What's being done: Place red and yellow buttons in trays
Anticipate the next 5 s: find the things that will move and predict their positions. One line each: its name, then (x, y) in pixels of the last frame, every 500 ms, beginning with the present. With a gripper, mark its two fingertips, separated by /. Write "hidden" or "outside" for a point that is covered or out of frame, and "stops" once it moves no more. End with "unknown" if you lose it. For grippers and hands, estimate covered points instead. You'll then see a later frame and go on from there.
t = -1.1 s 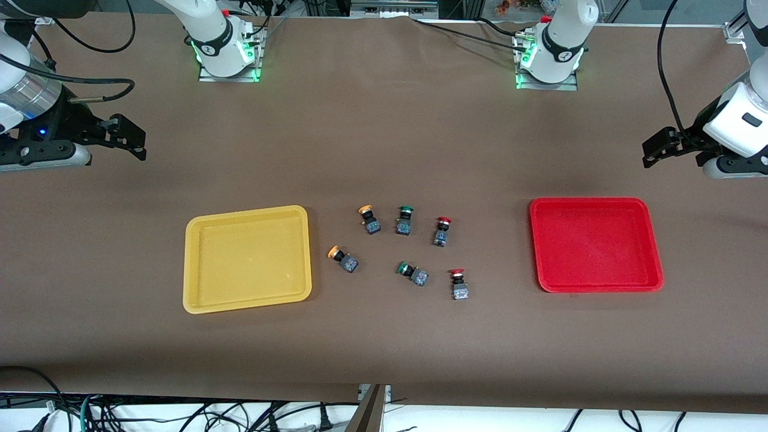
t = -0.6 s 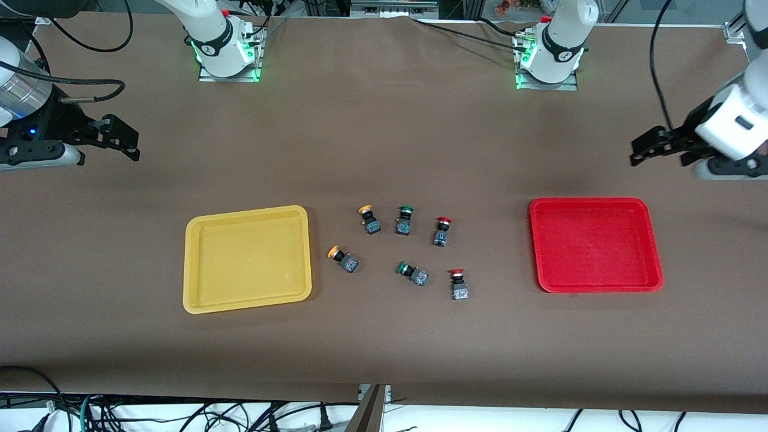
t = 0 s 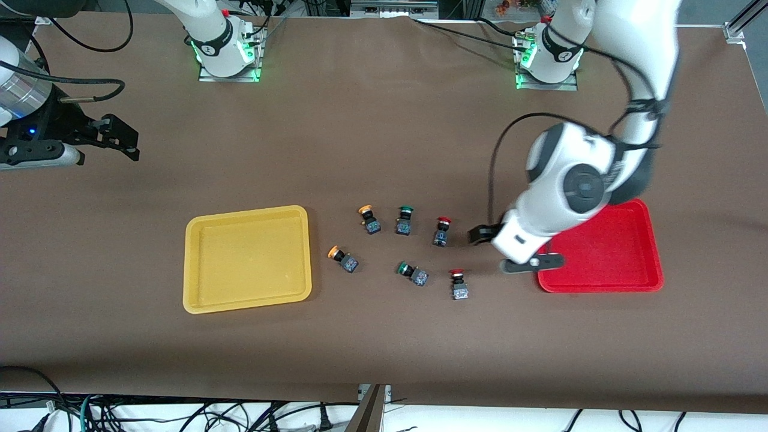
red push button: (442, 232) hidden hidden hidden hidden (599, 260) (599, 260) (599, 260) (599, 260) (599, 260) hidden
yellow push button: (343, 259) (343, 259) (343, 259) hidden hidden hidden (262, 272) stops
robot's left gripper: (475, 241)/(510, 238) (430, 240)/(462, 238) (428, 242)/(443, 241) (493, 234)/(506, 235) (580, 251)/(594, 257) (536, 248)/(571, 261) (455, 289)/(489, 288) (447, 291)/(479, 292) (447, 286)/(462, 287) (516, 264)/(532, 266) (577, 243)/(592, 249)
robot's right gripper: (87, 162)/(137, 158) (191, 200)/(232, 187) (308, 254)/(338, 236) (338, 268)/(363, 252) (330, 260)/(343, 251) (253, 278)/(265, 265) (284, 255)/(312, 238) (351, 223)/(380, 213) (363, 218)/(382, 212) (316, 225)/(327, 220) (274, 237)/(292, 228)

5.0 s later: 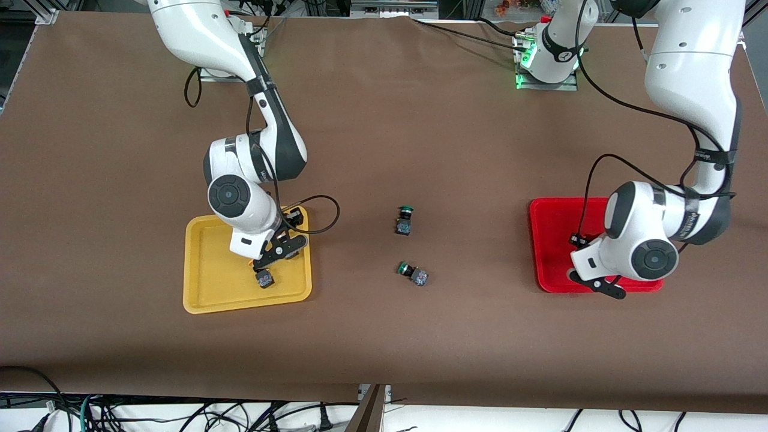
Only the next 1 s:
robot's left gripper: (577, 243)/(592, 249) (578, 234)/(614, 248) (667, 177)/(726, 186)
robot's right gripper: (274, 237)/(292, 228) (233, 208)/(272, 195) (166, 141)/(211, 133)

